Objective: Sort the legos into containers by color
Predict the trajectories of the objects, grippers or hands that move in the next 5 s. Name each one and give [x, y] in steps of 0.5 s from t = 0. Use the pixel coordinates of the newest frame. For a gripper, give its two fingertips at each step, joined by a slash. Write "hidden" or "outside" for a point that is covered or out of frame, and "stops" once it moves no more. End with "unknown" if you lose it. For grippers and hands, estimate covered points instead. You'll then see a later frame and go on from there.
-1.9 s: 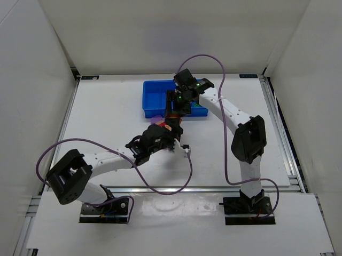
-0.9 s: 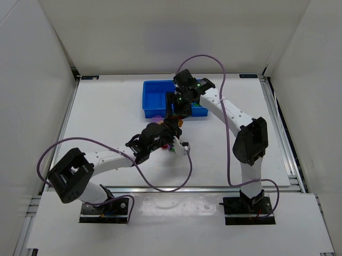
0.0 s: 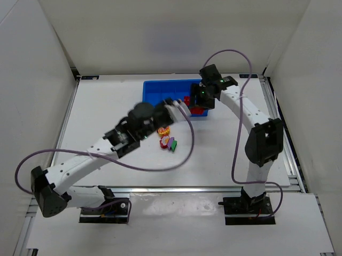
yellow lego brick: hidden [160, 90] [164, 95] [164, 98] hidden hidden [165, 106] stops
long red lego brick: [197, 110] [208, 106] [211, 108] [209, 107] [207, 107] [204, 107] [201, 106] [188, 111] [186, 112] stops
green lego brick: hidden hidden hidden hidden [200, 107] [198, 106] [196, 104] [183, 109] [181, 109] stops
square green lego brick: hidden hidden hidden hidden hidden hidden [194, 111] [181, 115] [179, 115] stops
robot's left gripper: [175, 101]/[180, 109] [156, 92]/[162, 94] [161, 96]/[167, 96] [164, 98]/[170, 98] [164, 100]/[172, 101] [165, 96]/[174, 97] [171, 102]/[175, 100] [175, 108]/[180, 107] [176, 107]/[182, 107] stops
robot's right gripper: [189, 108]/[201, 109] [201, 104]/[213, 101] [203, 107]/[215, 102] [200, 107]/[211, 102] [197, 108]/[207, 103] [196, 120]/[204, 111] [192, 113]/[198, 101] [179, 120]/[181, 106] [177, 118]/[179, 104] stops

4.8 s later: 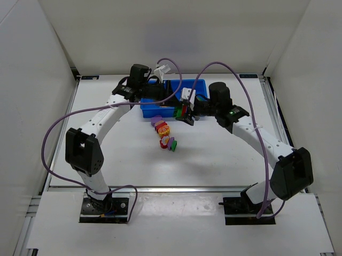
long red lego brick: [184, 111] [183, 111] [178, 110] [175, 109] [174, 105] [175, 104] [176, 105] [181, 106] [188, 110] [196, 109] [205, 107]
green lego brick: [179, 108] [179, 108] [174, 107] [170, 104] [169, 100] [170, 99] [171, 100] [165, 98] [156, 94] [170, 94] [188, 96]
square green lego brick: [177, 114] [177, 114] [172, 114] [169, 113] [168, 108] [169, 107] [170, 108] [176, 109] [182, 112] [190, 111] [199, 109]
robot's left gripper: [177, 105]/[182, 106] [178, 106]/[182, 106] [173, 109]/[176, 109] [170, 101]/[171, 102] [170, 99]/[170, 99] [170, 97]/[170, 97] [173, 98]/[173, 98] [168, 96]/[168, 96] [157, 96]/[158, 95] [162, 87]/[166, 88] [190, 93]/[193, 94]
robot's right gripper: [175, 118]/[178, 104] [175, 117]/[179, 104] [182, 115]/[191, 97] [188, 108]/[191, 107] [182, 107]/[181, 106] [178, 106]/[177, 106] [174, 103]/[173, 103] [177, 104]/[177, 104] [185, 107]/[185, 107] [192, 107]/[193, 106] [204, 105]/[206, 104]

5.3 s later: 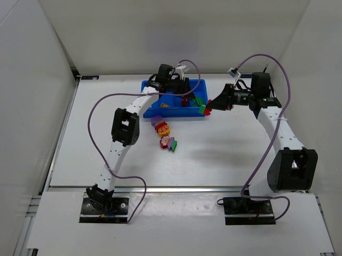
long red lego brick: [208, 108] [208, 107] [206, 101] [194, 98] [191, 97] [197, 97] [225, 101] [227, 114] [226, 114] [213, 105] [189, 94]
square green lego brick: [203, 109] [202, 109] [200, 102] [188, 100] [185, 100] [183, 99] [181, 100] [200, 91] [198, 100] stops
robot's left gripper: [192, 97]/[196, 98] [192, 91]/[198, 93] [179, 82]/[180, 82] [185, 93]/[184, 93] [188, 97]/[187, 97] [189, 99]/[189, 99] [181, 102]/[181, 102] [201, 91]/[205, 92] [192, 97]/[199, 100] [188, 77]/[199, 81] [117, 59]/[128, 58]
robot's right gripper: [206, 105]/[208, 105] [206, 105]/[208, 105] [204, 98]/[205, 98] [192, 95]/[192, 94] [189, 95]/[189, 94] [190, 94]/[190, 94] [224, 99]/[225, 99] [224, 112]/[227, 110] [224, 113]/[226, 112] [211, 105]/[214, 104] [183, 92]/[186, 91]

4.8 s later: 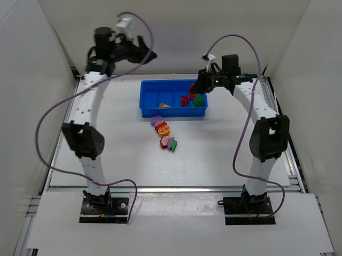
long red lego brick: [192, 91] [183, 97] hidden [182, 94] stops
robot's left gripper: [144, 52]/[156, 55] [121, 83]/[130, 80] [122, 86]/[131, 84] [121, 95]/[132, 94] [122, 105]/[133, 106] [146, 135]/[154, 144] [162, 136]/[159, 151] [168, 132]/[162, 147] [172, 133]/[164, 147] [172, 136]/[164, 150] [169, 138]/[163, 150]
robot's right gripper: [190, 90]/[193, 89] [179, 99]/[183, 97] [175, 98]/[182, 93] [174, 133]/[178, 122] [175, 149]/[176, 135] [187, 144]/[191, 131] [197, 140]/[201, 128] [199, 138]/[204, 127] stops

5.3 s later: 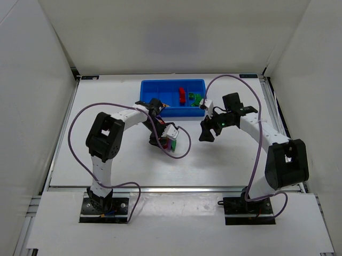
small green lego piece: [174, 145] [180, 131] [187, 128] [187, 127] [187, 128] [188, 127] [190, 125] [191, 124] [202, 121] [203, 104] [197, 97]
purple lego piece: [169, 143] [176, 130] [182, 128] [182, 126] hidden hidden hidden hidden hidden [170, 118] [169, 117]
red flower lego piece: [165, 142] [171, 131] hidden hidden hidden hidden hidden hidden hidden hidden hidden
robot's left gripper: [168, 138]/[163, 148] [171, 126]/[169, 138] [177, 122]/[175, 135] [177, 120]/[176, 134] [177, 122]/[175, 135] [177, 122]/[176, 135] [180, 118]/[179, 131] [182, 117]/[180, 131] [171, 125]/[171, 139] [164, 116]/[168, 129] [160, 113]/[166, 126]
robot's right gripper: [199, 139]/[204, 129] [195, 135]/[200, 130] [185, 125]/[187, 123] [183, 127]/[186, 125] [187, 124]/[191, 123] [187, 124]/[191, 122] [184, 124]/[188, 122] [186, 122]/[188, 122] [203, 117]/[204, 117] [200, 104]/[203, 102] [193, 97]/[196, 96]

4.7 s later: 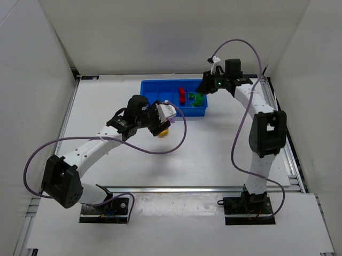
small green lego piece: [200, 94] [196, 100] [194, 102] stops
purple lego piece: [170, 118] [167, 116] [167, 116] [170, 117] [173, 116] [175, 112] [187, 99] [207, 99] [226, 99] [220, 101] [200, 97]
red flower lego piece: hidden hidden [162, 119] [164, 122] [167, 121] [167, 122] hidden [181, 100] [183, 98] [182, 101] [182, 102]
robot's left gripper: [162, 115]/[168, 127] [158, 113]/[164, 125] [159, 112]/[165, 125] [163, 114]/[168, 127] [164, 113]/[169, 126] [165, 112]/[170, 125] [159, 122]/[164, 135] [173, 99]/[180, 110] [178, 94]/[184, 103] [177, 87]/[185, 98] [149, 62]/[163, 69]
robot's right gripper: [196, 90]/[200, 89] [189, 99]/[196, 96] [184, 89]/[190, 85] [170, 107]/[172, 105] [168, 113]/[168, 111] [168, 115]/[168, 114] [186, 94]/[186, 93] [203, 97]/[204, 97] [223, 97]/[225, 96] [223, 98]/[225, 98] [197, 97]/[200, 96]

